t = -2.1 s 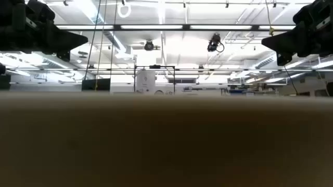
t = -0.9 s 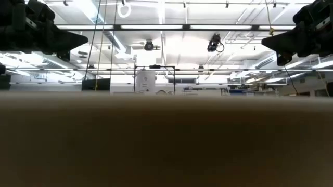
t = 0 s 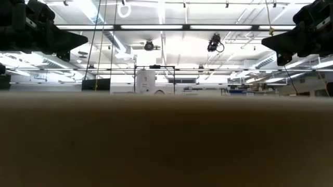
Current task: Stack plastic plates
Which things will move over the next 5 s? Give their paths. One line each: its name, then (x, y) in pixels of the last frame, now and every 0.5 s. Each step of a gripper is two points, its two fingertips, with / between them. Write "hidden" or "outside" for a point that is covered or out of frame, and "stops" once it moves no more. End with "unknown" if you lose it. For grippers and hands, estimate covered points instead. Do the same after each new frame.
robot's left gripper: (87, 41)/(87, 40) (87, 41)/(87, 40) (87, 41)/(87, 40) (87, 41)/(87, 40) (87, 41)/(87, 40) (87, 41)/(87, 40) (87, 41)/(87, 40) (82, 5)/(82, 5) (107, 14)/(107, 13) (145, 42)/(145, 41) (156, 86)/(156, 86)
robot's right gripper: (262, 43)/(261, 43) (260, 43)/(259, 43) outside (255, 18)/(255, 19) (220, 24)/(220, 24) (179, 58)/(181, 60) (174, 66)/(176, 67) (191, 41)/(191, 44) (203, 47)/(203, 49) (220, 67)/(219, 69) (219, 72)/(219, 73)

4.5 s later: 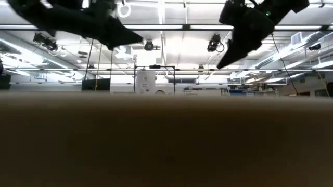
teal plastic plate: hidden hidden hidden hidden hidden hidden hidden (106, 83) (99, 94) hidden hidden
robot's left gripper: (145, 42)/(145, 41) (156, 86)/(156, 86) (160, 100)/(158, 103) (161, 112)/(157, 116) (158, 119)/(155, 122) (160, 116)/(160, 117) (153, 101)/(153, 102) (105, 85)/(105, 86) (106, 98)/(106, 98) (104, 102)/(105, 103) (107, 105)/(108, 105)
robot's right gripper: (220, 67)/(219, 69) (219, 72)/(219, 73) (220, 73)/(220, 74) (220, 73)/(220, 74) (220, 73)/(220, 74) (220, 73)/(220, 74) (220, 74)/(220, 75) (219, 75)/(219, 76) (210, 62)/(210, 64) stops

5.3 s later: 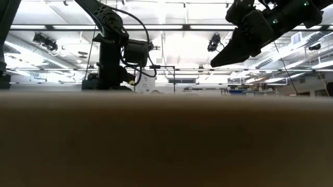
green plastic plate: hidden hidden hidden hidden hidden hidden hidden (22, 96) (56, 57) (94, 39) (104, 63)
robot's left gripper: (107, 110)/(108, 111) (104, 112)/(106, 113) (102, 112)/(107, 115) (107, 99)/(111, 102) (98, 63)/(103, 59) (66, 92)/(75, 92) (43, 123)/(48, 129) (29, 114)/(30, 115) (49, 22)/(49, 22) (120, 16)/(121, 16) (110, 71)/(110, 72)
robot's right gripper: (211, 63)/(211, 66) (212, 63)/(211, 65) (212, 63)/(211, 66) (212, 63)/(211, 65) (212, 63)/(211, 65) (205, 54)/(206, 58) (208, 51)/(208, 57) (214, 49)/(212, 55) (215, 52)/(214, 58) (215, 52)/(214, 58) (219, 52)/(217, 58)

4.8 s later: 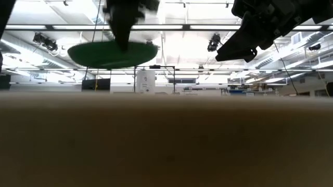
green plastic plate: (113, 55) (90, 75) (83, 91) (97, 97) hidden hidden hidden hidden hidden hidden hidden
robot's left gripper: (121, 55)/(121, 55) (103, 82)/(103, 82) (107, 90)/(107, 90) (107, 98)/(108, 98) (103, 104)/(103, 105) (103, 106)/(104, 106) (105, 111)/(106, 111) (107, 111)/(108, 111) (104, 108)/(107, 110) (102, 98)/(107, 100) (114, 79)/(121, 80)

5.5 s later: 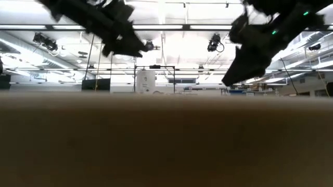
robot's left gripper: (142, 57)/(147, 52) (136, 58)/(140, 54) (135, 48)/(138, 44) (139, 45)/(142, 41) (147, 27)/(148, 23) (148, 27)/(148, 21) (148, 27)/(148, 21) (148, 24)/(147, 18) (148, 24)/(147, 17) (148, 24)/(147, 19) (144, 42)/(143, 40)
robot's right gripper: (222, 84)/(224, 87) (218, 97)/(223, 97) (220, 105)/(226, 104) (234, 108)/(239, 106) (237, 108)/(243, 105) (240, 111)/(247, 107) (237, 112)/(243, 109) (235, 113)/(241, 110) (241, 122)/(246, 120) (243, 118)/(243, 118) (219, 93)/(219, 93)

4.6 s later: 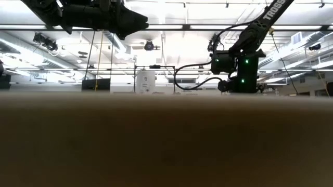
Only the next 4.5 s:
orange plastic plate: hidden (215, 89) (201, 56) (195, 43) (190, 37) (185, 35) (176, 37) (146, 48) (116, 60) (91, 86)
robot's left gripper: (148, 26)/(147, 20) (144, 44)/(141, 43) (145, 16)/(139, 13) (153, 24)/(140, 22) (158, 25)/(146, 21) (157, 31)/(152, 30) (151, 27)/(150, 27) (144, 41)/(143, 41) (113, 56)/(113, 57) (103, 84)/(104, 85)
robot's right gripper: (242, 118)/(243, 117) (216, 86)/(216, 86) (225, 39)/(224, 39) (229, 18)/(228, 18) (228, 14)/(227, 14) (224, 10)/(223, 11) (222, 9)/(220, 10) outside/(219, 9) (220, 15)/(214, 22) (221, 33)/(214, 38)

